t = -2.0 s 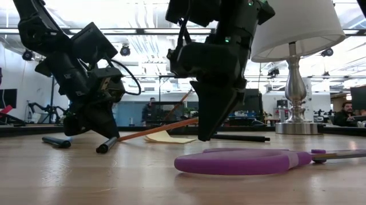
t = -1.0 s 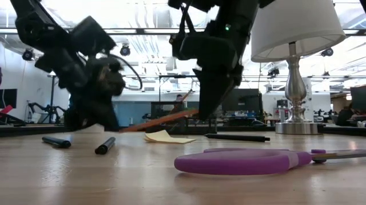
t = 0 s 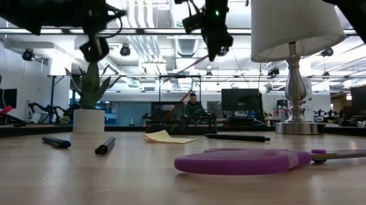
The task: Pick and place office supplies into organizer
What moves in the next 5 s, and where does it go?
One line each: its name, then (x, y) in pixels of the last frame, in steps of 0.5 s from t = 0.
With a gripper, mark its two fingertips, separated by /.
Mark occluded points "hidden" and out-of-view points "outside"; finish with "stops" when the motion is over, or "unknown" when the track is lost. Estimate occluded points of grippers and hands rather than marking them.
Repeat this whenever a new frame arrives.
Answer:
orange pencil: (188, 68) (186, 78) (184, 88) (183, 95) (181, 102) (178, 106) stops
robot's left gripper: (119, 5)/(119, 5) outside outside outside outside outside outside outside outside outside outside
robot's right gripper: (210, 61)/(210, 61) (210, 64)/(209, 64) (207, 76)/(206, 75) (201, 80)/(201, 80) (201, 84)/(199, 83) (198, 75)/(195, 68) (231, 85)/(234, 85) (247, 120)/(254, 121) (243, 133)/(249, 133) (235, 134)/(241, 134) (228, 133)/(235, 133)

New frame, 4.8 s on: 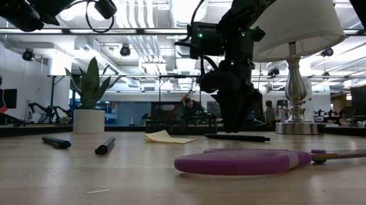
black click pen: (237, 138) (237, 138) (237, 138) (237, 138) (237, 138) (238, 137) (237, 137) (209, 102) (192, 85) (186, 84) (179, 82)
robot's right gripper: (228, 133)/(235, 133) (231, 133)/(238, 134) (229, 132)/(237, 133) (231, 133)/(239, 134) (231, 140)/(238, 139) (236, 142)/(239, 141) (238, 141)/(238, 141) (203, 109)/(203, 109) (194, 75)/(194, 75) (192, 84)/(192, 83) (184, 80)/(183, 79)

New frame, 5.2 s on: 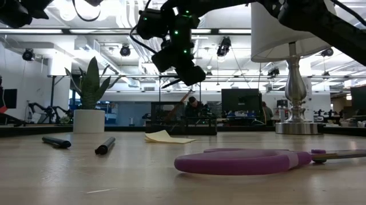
black click pen: (176, 81) (180, 89) (176, 101) (170, 112) stops
robot's left gripper: outside outside outside outside outside outside outside outside (85, 39)/(85, 39) (56, 83)/(56, 83) (46, 129)/(46, 129)
robot's right gripper: (183, 80)/(182, 79) (188, 92)/(188, 91) (185, 95)/(183, 92) (176, 86)/(174, 81) (138, 74)/(145, 76) (121, 101)/(136, 107) (108, 120)/(129, 126) (120, 89)/(137, 95) (187, 52)/(198, 53) (189, 50)/(199, 51) (190, 52)/(199, 53)

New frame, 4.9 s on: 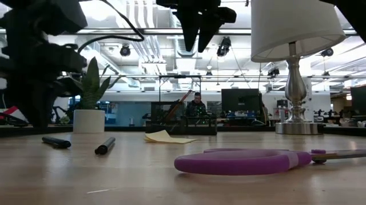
black pen: (56, 142) (56, 142) (56, 142) (57, 142) (63, 140) (77, 126) (121, 80) (146, 54) (149, 43) (151, 39) (152, 39)
robot's left gripper: (41, 127)/(41, 127) (65, 121)/(60, 122) (57, 126)/(43, 128) (52, 143)/(36, 145) (34, 151)/(32, 151) (57, 125)/(57, 125) (111, 74)/(111, 74) (134, 60)/(134, 60) (135, 49)/(135, 48) (138, 46)/(138, 46) (138, 46)/(138, 46)
robot's right gripper: (189, 52)/(199, 53) (194, 61)/(202, 60) (196, 72)/(203, 70) (193, 73)/(200, 72) (193, 73)/(200, 72) (193, 59)/(202, 59) (199, 23)/(209, 25) (169, 12)/(180, 21) (163, 10)/(174, 22) (160, 20)/(172, 31) (159, 21)/(169, 31)

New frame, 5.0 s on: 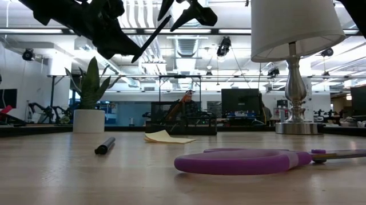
black pen: (152, 39) (152, 40) (151, 41) (150, 41) (157, 47) (168, 63) (169, 78) (171, 90) (171, 102) (168, 112) (168, 112)
robot's left gripper: (138, 46)/(138, 46) (138, 47)/(138, 47) (138, 48)/(138, 48) (138, 48)/(138, 47) (137, 51)/(137, 50) (127, 68)/(131, 63) (127, 69)/(131, 62) (127, 69)/(131, 62) (127, 69)/(131, 62) (125, 73)/(127, 64) (107, 89)/(107, 76)
robot's right gripper: (159, 21)/(169, 31) (160, 22)/(167, 29) (160, 23)/(167, 29) (162, 25)/(164, 26) (167, 31)/(169, 32) (179, 45)/(180, 45) (173, 65)/(175, 65) (173, 76)/(175, 76) (171, 82)/(177, 83) (163, 71)/(173, 75) (175, 75)/(180, 81)

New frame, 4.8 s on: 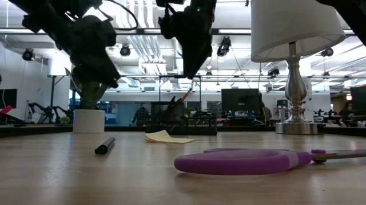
black pen: (105, 145) (105, 145) (105, 145) (105, 145) (116, 145) (144, 143) (149, 140) (139, 85) (162, 63) (142, 43) (122, 20)
robot's left gripper: (116, 81)/(117, 71) (84, 94)/(82, 79) (60, 43)/(48, 16) (68, 21)/outside (66, 21)/outside outside outside outside outside (69, 9)/outside (87, 30)/(81, 12)
robot's right gripper: (186, 76)/(190, 79) (149, 84)/(164, 94) (125, 95)/(144, 106) (109, 125)/(130, 130) (102, 136)/(119, 138) (123, 145)/(131, 144) (122, 141)/(123, 141) (116, 82)/(117, 82) (150, 58)/(150, 58) (141, 44)/(141, 44) (120, 18)/(120, 18)

